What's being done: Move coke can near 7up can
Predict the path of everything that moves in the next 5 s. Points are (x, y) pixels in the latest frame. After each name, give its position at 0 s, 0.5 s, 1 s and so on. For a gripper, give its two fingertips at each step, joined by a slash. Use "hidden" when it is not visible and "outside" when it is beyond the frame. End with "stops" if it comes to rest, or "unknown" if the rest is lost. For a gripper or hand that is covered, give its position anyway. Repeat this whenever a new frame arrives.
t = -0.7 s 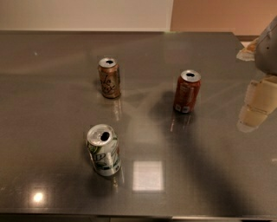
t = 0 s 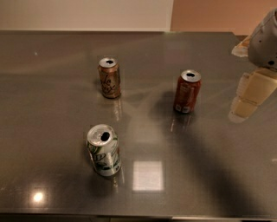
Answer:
red coke can: (187, 91) (187, 91) (187, 91) (187, 91) (187, 91) (187, 91) (187, 92) (185, 93) (178, 97) (167, 103) (159, 113)
robot gripper: (234, 119)/(233, 53) (219, 108)/(223, 51) (208, 103)/(214, 53) (198, 102)/(205, 57) (192, 103)/(198, 60) (188, 102)/(193, 64) (184, 98)/(188, 70) (182, 95)/(185, 74) (176, 99)/(176, 77) (167, 107)/(163, 81) (160, 118)/(153, 91)

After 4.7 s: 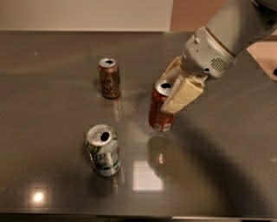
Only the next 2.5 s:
red coke can: (163, 106) (157, 116) (150, 127) (145, 135) (145, 138) (145, 139)
robot gripper: (164, 110)/(158, 84) (158, 122)/(151, 94) (152, 133)/(143, 104) (147, 143)/(137, 113) (146, 147)/(137, 115) (146, 149)/(137, 116)

